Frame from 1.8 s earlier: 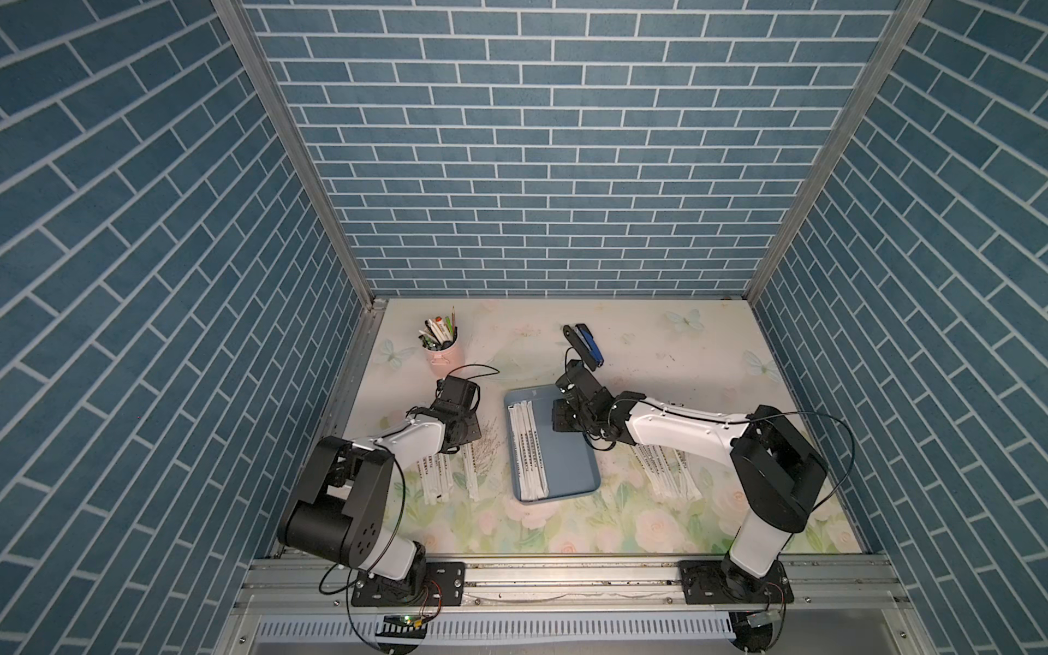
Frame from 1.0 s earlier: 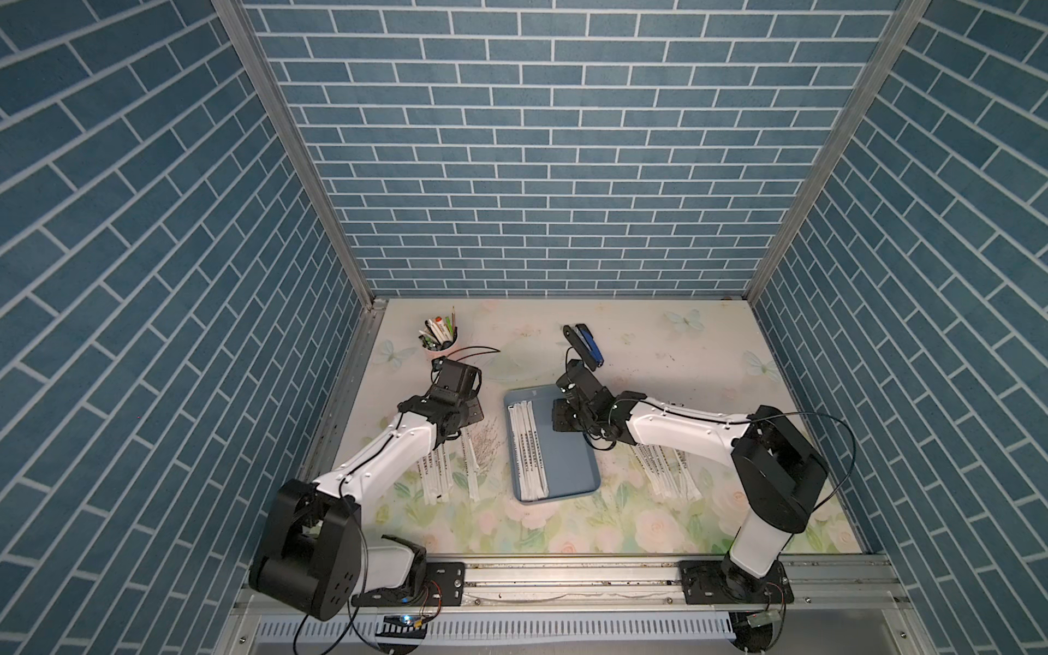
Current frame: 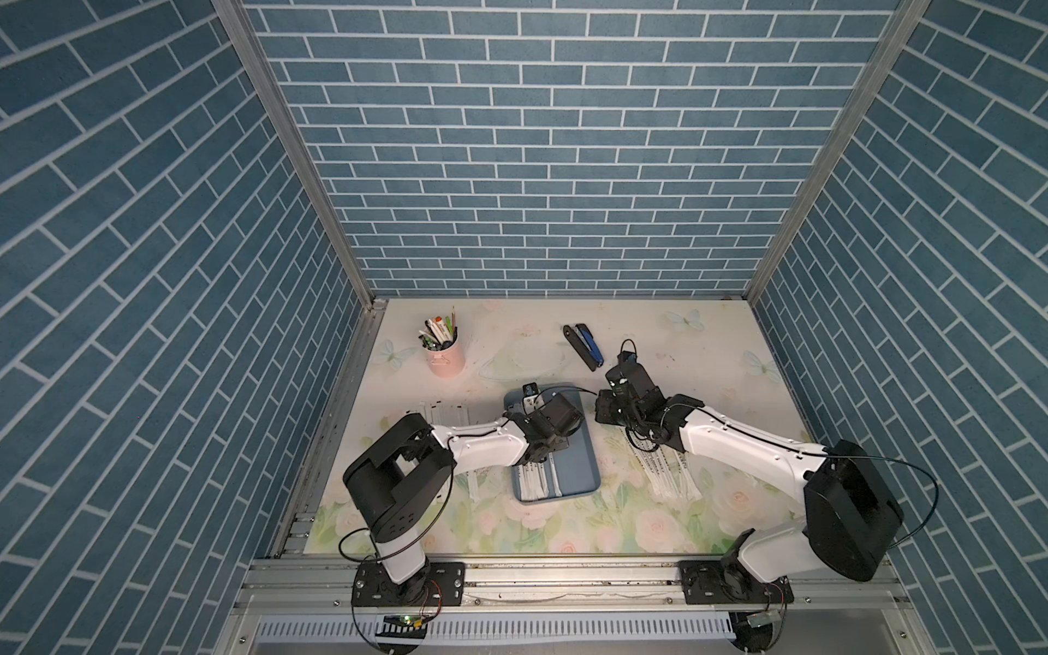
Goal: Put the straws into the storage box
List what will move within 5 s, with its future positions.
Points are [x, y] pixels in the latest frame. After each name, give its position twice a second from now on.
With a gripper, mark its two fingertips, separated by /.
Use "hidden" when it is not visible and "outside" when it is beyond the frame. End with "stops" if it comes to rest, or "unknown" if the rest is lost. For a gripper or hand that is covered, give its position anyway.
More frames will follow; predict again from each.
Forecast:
robot's left gripper: [547, 434]/[548, 434] [544, 436]/[545, 436] [542, 436]/[548, 435] [537, 419]/[547, 418] [465, 392]/[489, 386] [470, 395]/[495, 390] stops
robot's right gripper: [596, 402]/[605, 403] [596, 402]/[604, 404] [596, 402]/[604, 403] [616, 407]/[624, 408] [653, 434]/[663, 433] [664, 439]/[678, 438] [666, 439]/[672, 439] [666, 440]/[676, 438] [667, 442]/[673, 441] [655, 437]/[660, 437] [661, 440]/[672, 439]

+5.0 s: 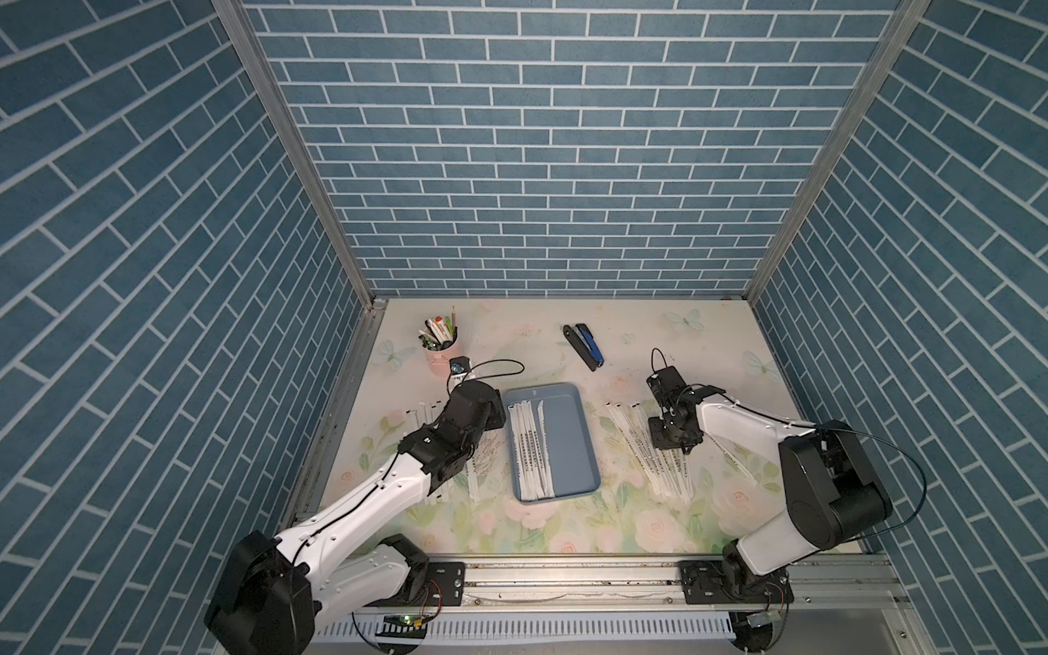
white paper-wrapped straw: [673, 452] [665, 449] [637, 443] [586, 447] [555, 450] stops
robot's left gripper: [474, 397]/[499, 393] [475, 398]/[499, 393] [469, 404]/[492, 398] [452, 414]/[474, 405] [455, 415]/[477, 407] [455, 416]/[477, 408] [455, 428]/[468, 423] [451, 437]/[461, 433] [457, 437]/[466, 434] [461, 434]/[462, 433] [457, 437]/[458, 437]
robot's right gripper: [661, 441]/[672, 440] [665, 443]/[666, 443] [617, 424]/[618, 423] [551, 432]/[552, 432] [552, 439]/[553, 439] [545, 438]/[548, 438] [541, 430]/[554, 430] [558, 417]/[571, 417] stops

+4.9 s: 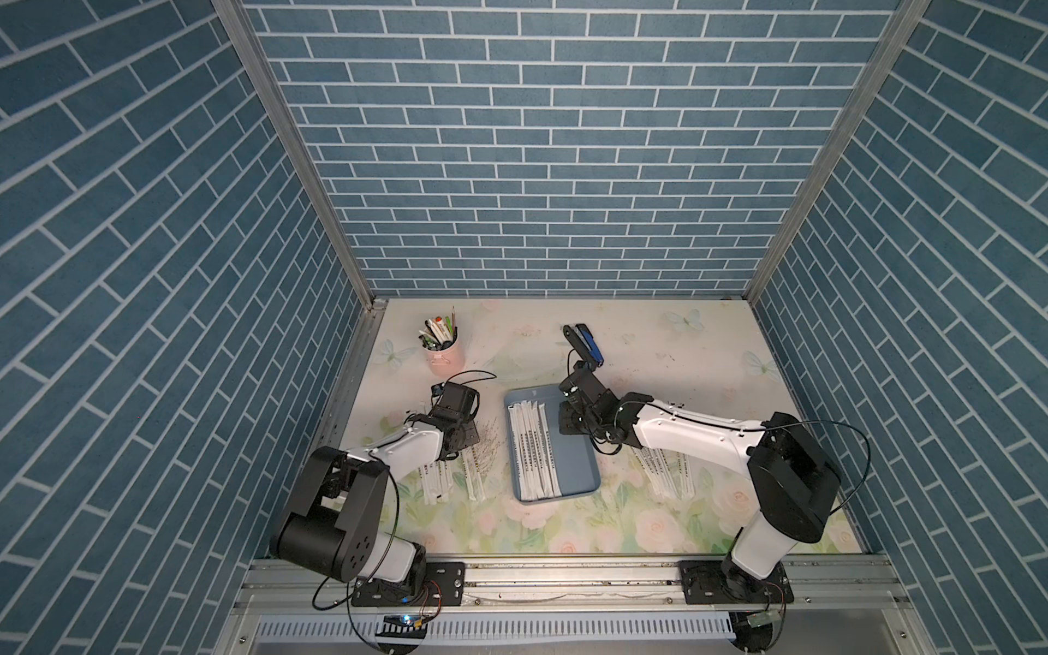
white paper-wrapped straw: [467, 454] [466, 446] [473, 441] [513, 445] [552, 449] stops
robot's left gripper: [458, 436]/[459, 436] [454, 431]/[455, 430] [463, 411]/[464, 411] [541, 419]/[542, 419] [557, 432]/[558, 432] [554, 424]/[555, 424] [556, 419]/[557, 419] [565, 426]/[569, 425] [527, 400]/[550, 399] [459, 396]/[487, 390] [458, 408]/[485, 402]
robot's right gripper: [560, 415]/[572, 415] [560, 415]/[572, 415] [570, 405]/[582, 405] [604, 390]/[616, 391] [609, 395]/[620, 396] [608, 396]/[620, 397] [606, 397]/[618, 398] [606, 399]/[617, 401] [620, 408]/[636, 408] [629, 431]/[642, 429] [622, 443]/[631, 441]

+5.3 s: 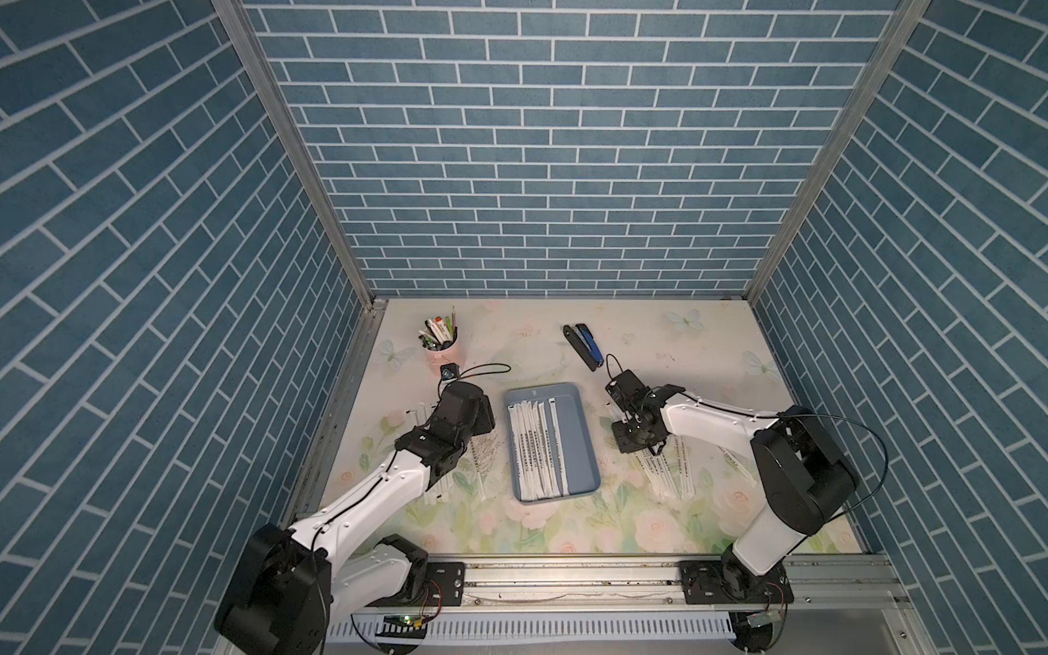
white paper-wrapped straw: [637, 449] [634, 449] [612, 441] [574, 433] [562, 443] stops
robot's left gripper: [460, 408]/[487, 402] [461, 408]/[488, 402] [461, 407]/[488, 402] [466, 419]/[487, 413] [480, 432]/[499, 425] [489, 433]/[507, 428] [490, 434]/[507, 428] [484, 429]/[500, 424] [467, 431]/[481, 426] [464, 440]/[475, 436] [466, 438]/[472, 436]
robot's right gripper: [625, 443]/[634, 441] [626, 443]/[629, 442] [619, 440]/[620, 439] [559, 418]/[560, 418] [559, 426]/[560, 426] [560, 433]/[561, 433] [555, 435]/[556, 435] [554, 434]/[555, 434] [549, 429]/[563, 429] [556, 411]/[571, 411] [565, 411]/[580, 411]

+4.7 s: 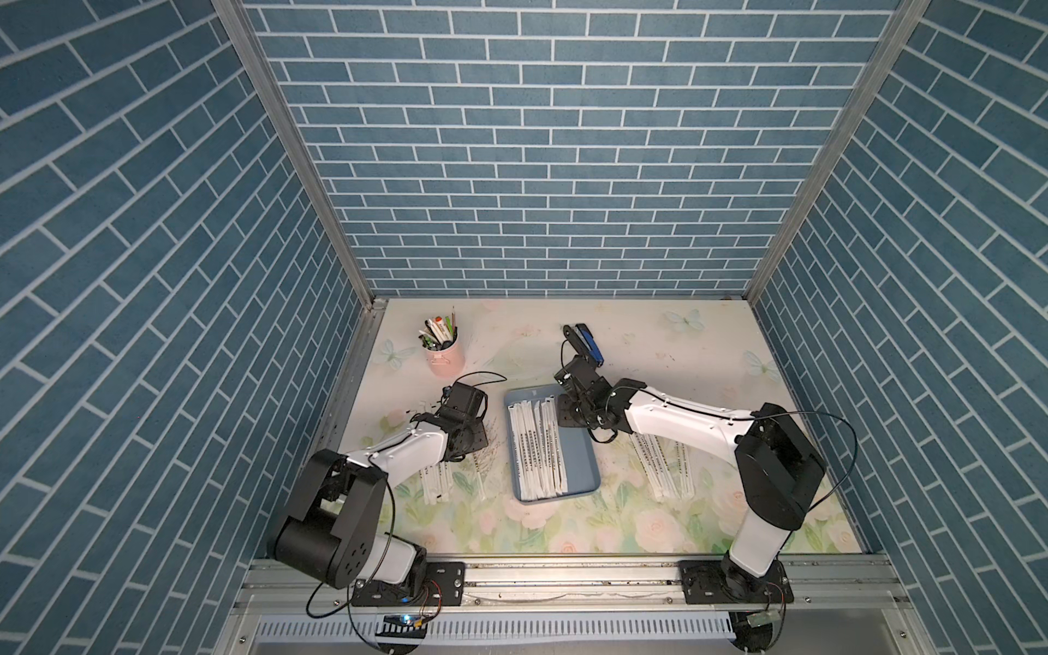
white paper-wrapped straw: [475, 454] [472, 454] [473, 442] [540, 435] [563, 443] stops
robot's left gripper: [465, 441]/[475, 438] [467, 438]/[468, 437] [465, 425]/[466, 424] [548, 407]/[550, 407] [564, 425]/[565, 425] [561, 428]/[562, 427] [558, 426]/[566, 425] [496, 377]/[521, 371] [460, 388]/[490, 380] [466, 387]/[495, 381] [471, 388]/[499, 384]
robot's right gripper: [559, 412]/[574, 412] [570, 408]/[585, 409] [574, 408]/[588, 408] [599, 393]/[613, 395] [605, 400]/[619, 402] [605, 401]/[620, 402] [613, 402]/[627, 404] [647, 437]/[659, 437] [673, 441]/[685, 443] [670, 444]/[680, 445] [672, 444]/[673, 444]

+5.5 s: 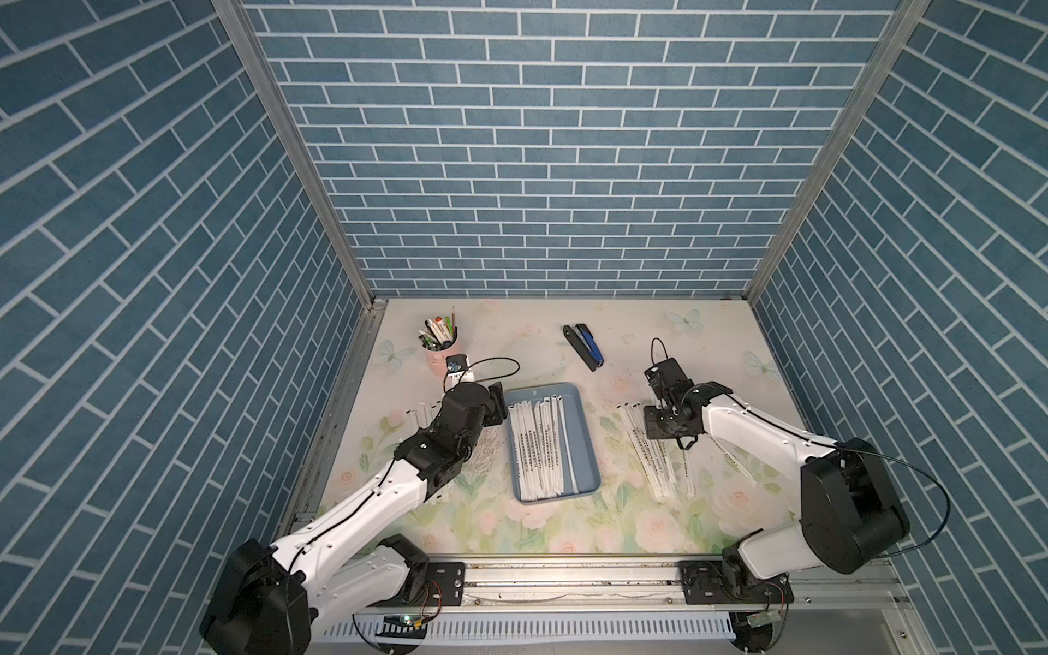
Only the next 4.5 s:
white paper-wrapped straw: [660, 439] [603, 430] [573, 442] stops
robot's left gripper: [472, 390]/[500, 385] [470, 393]/[498, 387] [475, 396]/[501, 391] [477, 397]/[503, 391] [476, 398]/[503, 393] [477, 399]/[503, 393] [471, 396]/[496, 391] [435, 425]/[447, 419] [442, 443]/[449, 439] [446, 439]/[449, 438]
robot's right gripper: [657, 428]/[658, 428] [575, 418]/[576, 418] [568, 430]/[569, 430] [566, 435]/[567, 435] [565, 435]/[566, 435] [563, 435]/[570, 435] [616, 403]/[625, 404] [645, 411]/[653, 413] stops

